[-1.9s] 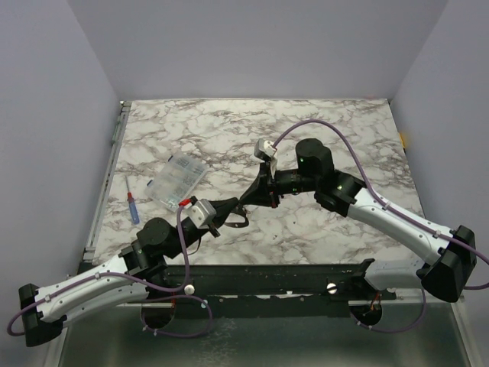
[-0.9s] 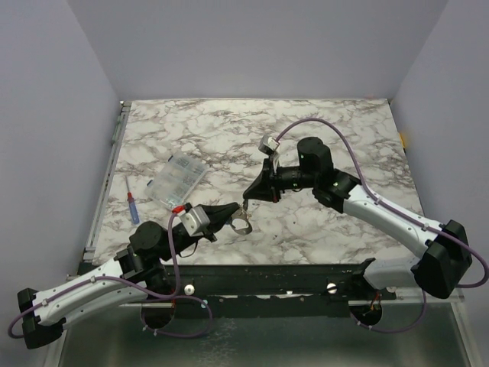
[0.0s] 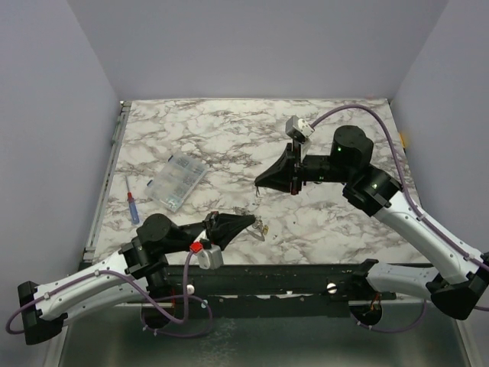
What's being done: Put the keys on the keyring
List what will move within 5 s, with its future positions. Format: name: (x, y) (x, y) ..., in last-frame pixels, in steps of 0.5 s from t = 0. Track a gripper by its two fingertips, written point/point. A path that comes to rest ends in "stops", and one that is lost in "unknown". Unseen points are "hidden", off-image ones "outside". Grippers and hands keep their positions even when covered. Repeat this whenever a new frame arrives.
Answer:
metal keyring with coloured key tags: (254, 224) (254, 219) (254, 226) (255, 216) (257, 206) (245, 216) stops
small black-headed key: (258, 191) (261, 206) (263, 211) (273, 197) (283, 182) (273, 187) (260, 207) (257, 207) (255, 208) (255, 204) (252, 211)
robot's left gripper: (255, 219)/(255, 219) (260, 215)/(260, 215) (256, 219)/(256, 219) (257, 177)/(257, 177) (256, 207)/(256, 207) (243, 221)/(243, 221) (241, 217)/(241, 217) (242, 215)/(242, 215) stops
robot's right gripper: (255, 181)/(255, 181) (261, 198)/(261, 198) (263, 198)/(263, 198) (282, 156)/(282, 156) (283, 172)/(283, 172) (274, 177)/(274, 177) (259, 200)/(259, 200) (257, 205)/(257, 205) (254, 202)/(254, 202) (254, 196)/(254, 196) (251, 203)/(251, 203)

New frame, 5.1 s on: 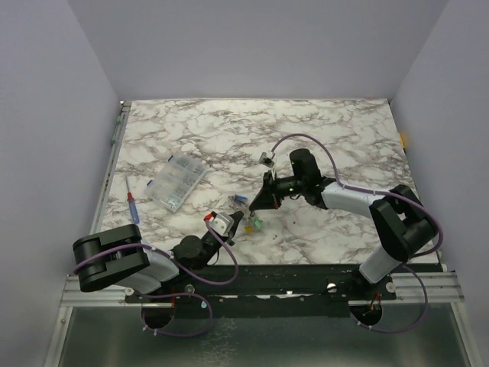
robot's left gripper: (243, 212)/(243, 212) (243, 212)/(243, 212) (243, 212)/(243, 212) (244, 212)/(244, 212) (244, 212)/(244, 212) (244, 213)/(244, 213) (244, 213)/(244, 213) (244, 213)/(244, 213) (244, 212)/(244, 212) (236, 210)/(244, 216) (232, 222)/(242, 228)
robot's right gripper: (250, 207)/(250, 207) (249, 214)/(249, 214) (247, 212)/(247, 212) (246, 212)/(246, 212) (245, 212)/(245, 212) (244, 211)/(244, 211) (244, 212)/(244, 211) (244, 213)/(244, 211) (244, 213)/(245, 208) (245, 207)/(248, 201) (253, 198)/(261, 192)

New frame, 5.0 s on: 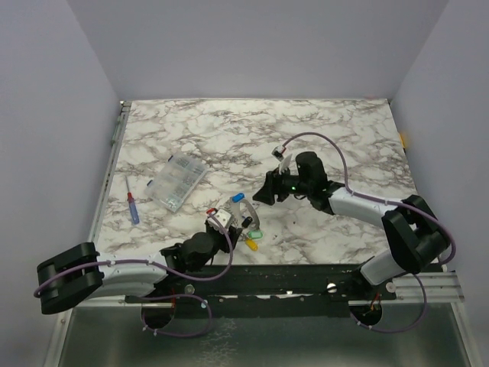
metal keyring with coloured key tags: (245, 219) (245, 219) (245, 219) (245, 219) (245, 219) (245, 219) (245, 219) (244, 219) (243, 218) (241, 216) (237, 213)
robot's left gripper: (232, 222)/(242, 228) (236, 225)/(245, 230) (247, 228)/(251, 230) (242, 227)/(249, 230) (237, 227)/(243, 229) (235, 228)/(240, 230) (239, 229)/(240, 229) (240, 225)/(240, 225) (240, 219)/(240, 219) (239, 210)/(239, 210) (238, 206)/(238, 206)
robot's right gripper: (253, 197)/(261, 192) (258, 201)/(267, 196) (259, 203)/(268, 198) (260, 205)/(269, 200) (260, 205)/(269, 200) (260, 205)/(269, 200) (260, 205)/(269, 200) (261, 206)/(270, 202) (259, 204)/(267, 198) (255, 197)/(259, 189) (255, 200)/(256, 190)

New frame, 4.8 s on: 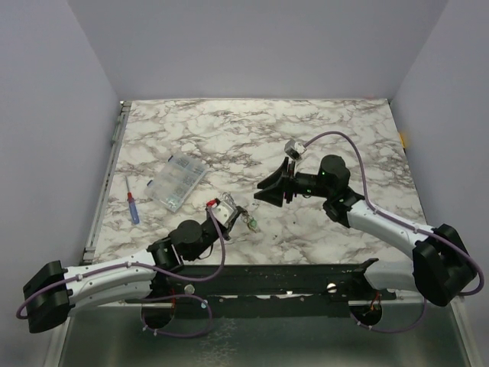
metal keyring with coloured key tags: (240, 213) (234, 215) (238, 213) (238, 212) (230, 220) (236, 227) (238, 228) (238, 228) (236, 219) (234, 212) (232, 212)
small black-headed key: (244, 215) (241, 222) (245, 224) (245, 226) (242, 228) (247, 233) (249, 234) (249, 234) (243, 228) (239, 226) (238, 226)
robot's left gripper: (241, 207)/(241, 207) (239, 212)/(239, 212) (246, 217)/(246, 217) (244, 214)/(244, 214) (238, 216)/(238, 216) (238, 217)/(238, 217) (239, 217)/(239, 217) (241, 217)/(241, 217) (239, 211)/(239, 211) stops
robot's right gripper: (254, 196)/(257, 186) (256, 206)/(254, 195) (258, 211)/(255, 201) (251, 223)/(248, 213) (248, 216)/(246, 206) (250, 216)/(247, 204) (252, 202)/(251, 187) (247, 210)/(244, 200) (247, 215)/(244, 202) (240, 217)/(237, 205) (242, 214)/(240, 202)

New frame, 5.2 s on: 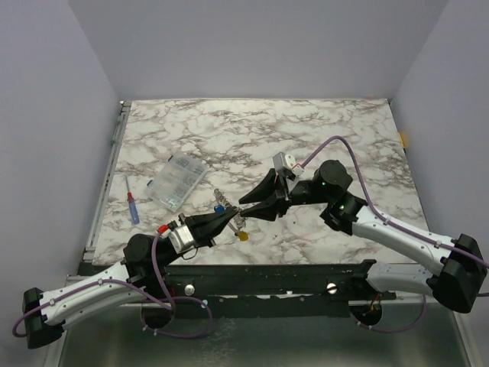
metal keyring with coloured key tags: (231, 213) (233, 216) (234, 227) (233, 222) (235, 220) (237, 223) (235, 222) (231, 214) (229, 215) (230, 219) (243, 223)
small black-headed key: (238, 226) (241, 226) (237, 232) (240, 235) (241, 232) (246, 232) (245, 232) (242, 227) (240, 228) (238, 231) (245, 227)
robot's left gripper: (238, 209)/(238, 209) (236, 209)/(236, 209) (230, 210)/(230, 210) (234, 210)/(234, 210) (238, 212)/(238, 212) (238, 213)/(238, 213) (237, 212)/(237, 212) (238, 213)/(238, 213) (237, 213)/(237, 213) (235, 214)/(236, 217) (231, 210)/(236, 221)
robot's right gripper: (240, 212)/(239, 202) (239, 209)/(238, 203) (238, 210)/(236, 202) (243, 215)/(240, 202) (242, 215)/(239, 204) (240, 212)/(238, 203) (239, 212)/(238, 208) (240, 216)/(238, 209) (239, 214)/(239, 214) (238, 215)/(238, 215) (240, 211)/(240, 211)

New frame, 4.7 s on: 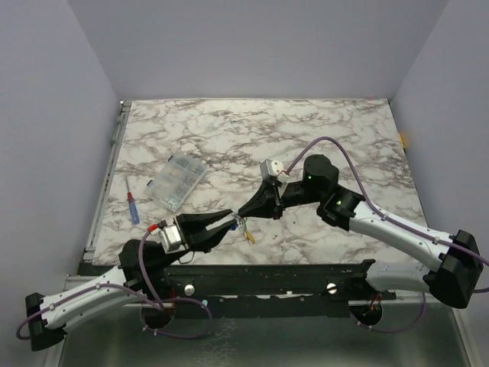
metal keyring with coloured key tags: (242, 227) (243, 221) (249, 226) (260, 230) (261, 231) (261, 231) (261, 232) (260, 231) (259, 230) (256, 233) (254, 233)
small black-headed key: (244, 229) (245, 225) hidden (264, 233) (264, 234) (264, 234) (264, 234) (263, 234) (261, 235) (259, 236) (258, 237)
robot's left gripper: (232, 211)/(236, 220) (234, 206)/(239, 217) (253, 211)/(255, 222) (255, 202)/(256, 211) (261, 213)/(260, 220) (262, 217)/(261, 225) (265, 224)/(265, 224) (262, 220)/(262, 220) (258, 220)/(258, 220) (254, 222)/(254, 222) (253, 223)/(253, 223)
robot's right gripper: (239, 213)/(239, 213) (242, 211)/(242, 211) (253, 214)/(253, 214) (261, 219)/(261, 219) (265, 221)/(265, 221) (265, 222)/(265, 222) (265, 222)/(265, 222) (265, 225)/(266, 214) (269, 217)/(271, 204) (259, 221)/(260, 214) (260, 218)/(261, 210)

